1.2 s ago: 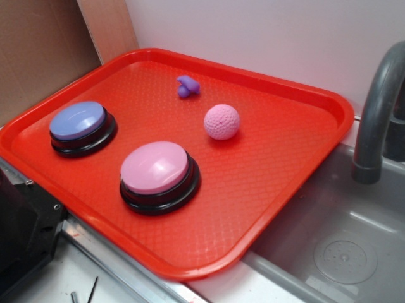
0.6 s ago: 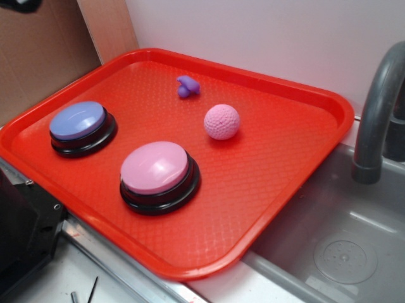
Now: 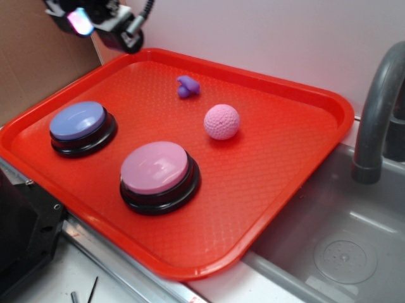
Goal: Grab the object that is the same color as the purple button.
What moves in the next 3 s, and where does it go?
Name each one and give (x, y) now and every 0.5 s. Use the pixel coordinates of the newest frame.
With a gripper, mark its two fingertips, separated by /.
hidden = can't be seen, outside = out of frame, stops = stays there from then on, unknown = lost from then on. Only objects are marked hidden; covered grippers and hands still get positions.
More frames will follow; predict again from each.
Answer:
small purple toy: (188, 86) (188, 86) (188, 86) (188, 86) (187, 86) (177, 86) (165, 54)
robot's right gripper: (85, 34)/(124, 44) (128, 64)/(169, 75) (155, 76)/(196, 87) (178, 77)/(216, 87) (172, 81)/(209, 90) (169, 88)/(195, 95) (163, 59)/(190, 66)

